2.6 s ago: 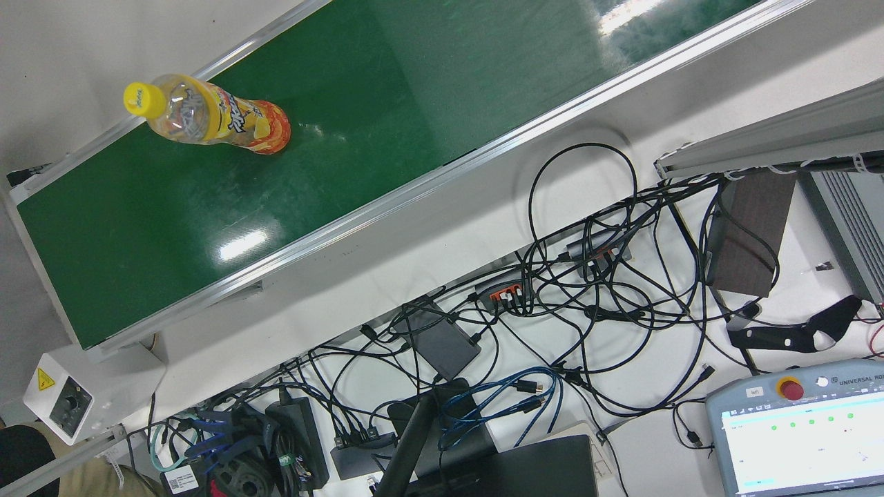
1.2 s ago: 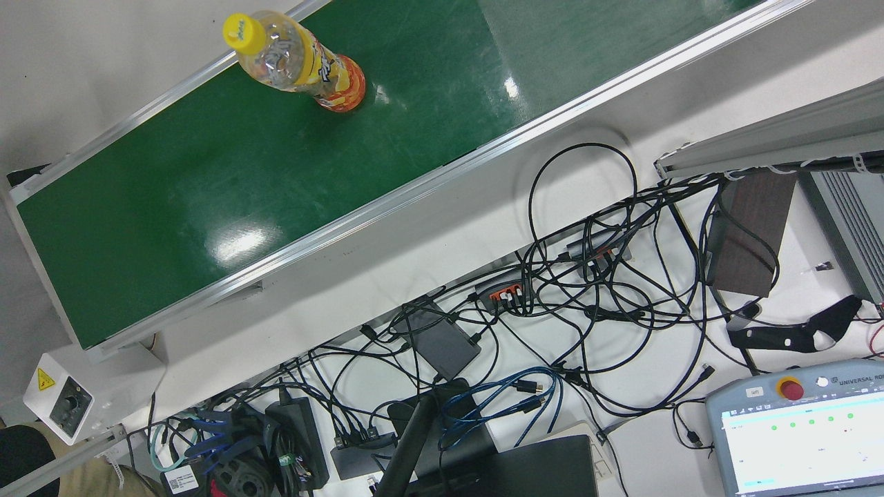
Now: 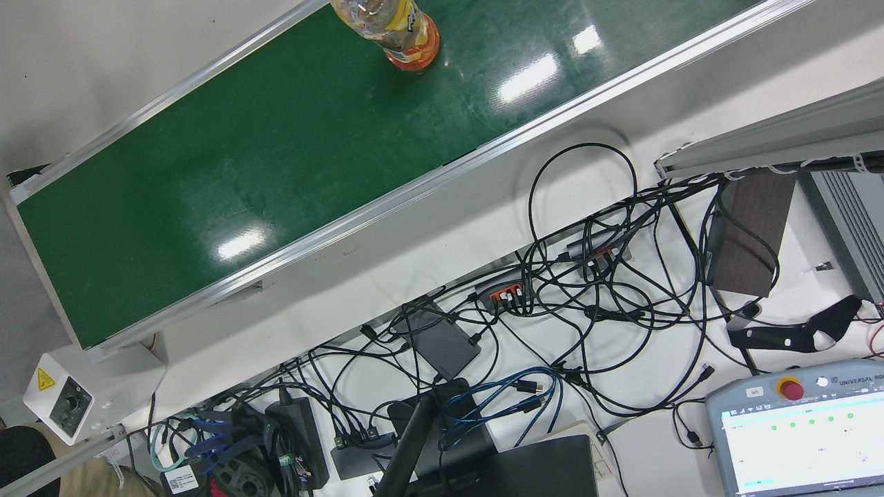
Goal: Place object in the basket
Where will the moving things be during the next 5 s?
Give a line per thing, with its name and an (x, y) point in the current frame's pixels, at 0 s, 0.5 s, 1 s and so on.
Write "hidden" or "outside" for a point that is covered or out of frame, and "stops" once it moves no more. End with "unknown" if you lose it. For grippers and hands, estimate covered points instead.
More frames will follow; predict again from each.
iced tea bottle with yellow cap: (384, 15) (436, 6) (474, 0) hidden hidden hidden hidden hidden hidden hidden hidden

